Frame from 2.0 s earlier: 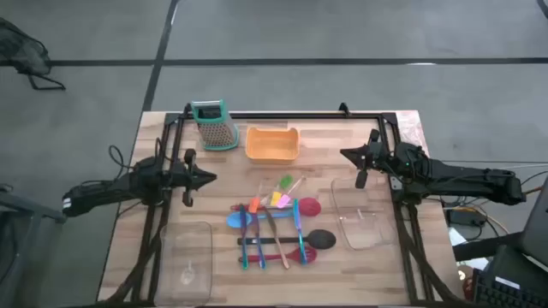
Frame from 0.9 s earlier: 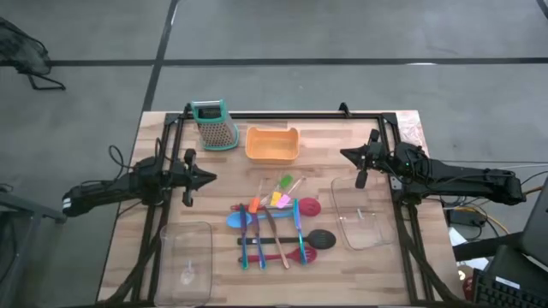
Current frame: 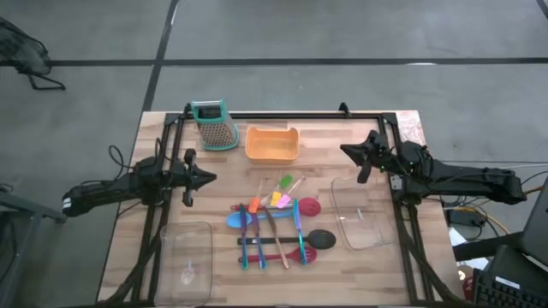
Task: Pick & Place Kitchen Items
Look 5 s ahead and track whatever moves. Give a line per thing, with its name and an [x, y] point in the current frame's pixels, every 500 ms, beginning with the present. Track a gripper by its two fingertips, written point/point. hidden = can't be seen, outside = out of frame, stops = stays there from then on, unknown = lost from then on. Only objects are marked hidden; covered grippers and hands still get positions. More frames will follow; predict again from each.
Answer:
iridescent blue knife: [299, 231] [299, 231] [299, 231] [299, 231] [299, 231] [299, 231] [299, 231] [300, 231] [301, 228] [319, 215] [347, 204]
robot's right gripper: [340, 146]/[340, 146] [320, 163]/[320, 163] [300, 199]/[304, 194] [289, 227]/[297, 219] [293, 238]/[302, 229] [295, 238]/[303, 230] [297, 236]/[302, 231] [299, 233]/[299, 232] [297, 233]/[298, 233] [306, 214]/[306, 214] [345, 203]/[346, 203]

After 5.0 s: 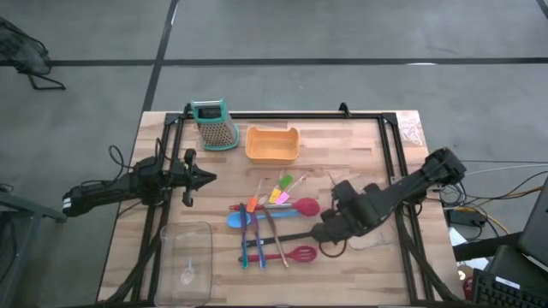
iridescent blue knife: [347, 204] [357, 209] [357, 215] stops
robot's right gripper: [345, 203]/[346, 203] [361, 209]/[361, 209] [358, 214]/[359, 214] [356, 217]/[356, 216] [355, 217]/[357, 216] [357, 216]/[362, 213] [310, 219]/[316, 215] [281, 234]/[289, 225] [270, 241]/[280, 231] stops

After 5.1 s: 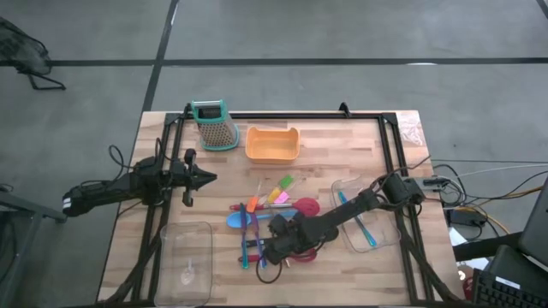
copper knife: [277, 237] [279, 235] [282, 229] [293, 216] [315, 211] [348, 204] [361, 205] [360, 210] [360, 214] stops
robot's right gripper: [274, 240]/[281, 233] [277, 237]/[279, 235] [281, 232]/[282, 231] [297, 216]/[298, 214] [313, 215]/[315, 214] [347, 204]/[349, 203] [357, 209]/[359, 208] [357, 213]/[359, 212] [356, 215]/[359, 213] [345, 218]/[351, 214] [306, 225]/[313, 218]

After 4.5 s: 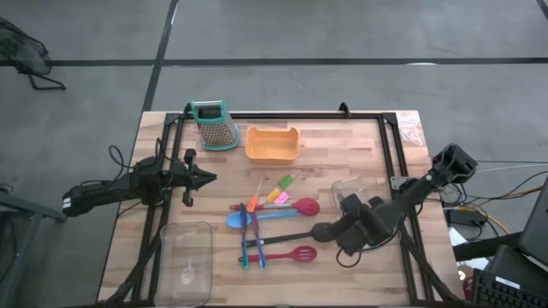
iridescent purple knife: [259, 238] [259, 238] [259, 238] [259, 238] [259, 238] [259, 237] [260, 237] [264, 234] [276, 226] [297, 221] [326, 216]
robot's right gripper: [345, 218]/[351, 214] [306, 225]/[313, 218] [274, 230]/[280, 223] [260, 234]/[269, 225] [251, 237]/[260, 227] [255, 240]/[263, 232] [258, 238]/[261, 235] [263, 237]/[265, 235] [275, 231]/[276, 229] [303, 221]/[305, 220] [323, 225]/[325, 223]

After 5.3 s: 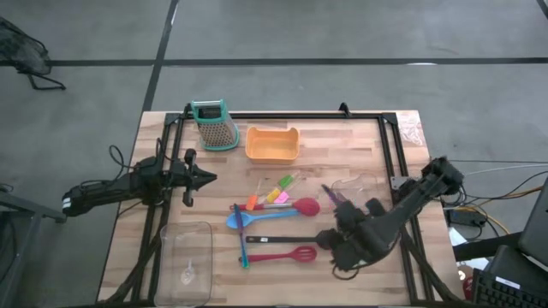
iridescent purple knife: [347, 211] [368, 206] [365, 210] [362, 211] [360, 220] stops
robot's right gripper: [346, 217]/[347, 216] [367, 212]/[369, 211] [361, 216]/[363, 214] [360, 217]/[362, 215] [361, 221]/[366, 218] [343, 225]/[346, 223] [278, 241]/[279, 240] [245, 238]/[249, 233] stops

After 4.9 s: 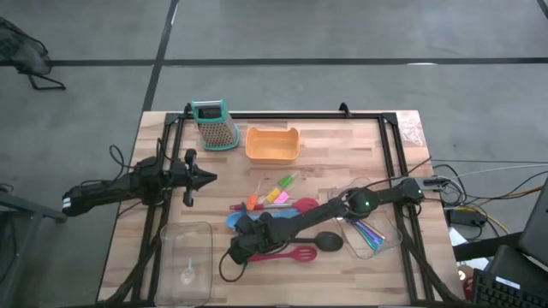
iridescent teal-handled knife: [243, 235] [244, 238] [257, 237] [270, 237] hidden hidden hidden [355, 225] stops
robot's right gripper: [240, 238]/[246, 232] [243, 237]/[243, 236] [252, 239]/[252, 238] [271, 230]/[271, 230] [289, 227]/[289, 227] [305, 225]/[305, 225] [345, 209]/[346, 209] [360, 212]/[360, 212] [360, 216]/[360, 216] [359, 218]/[361, 216] [360, 220]/[366, 215]

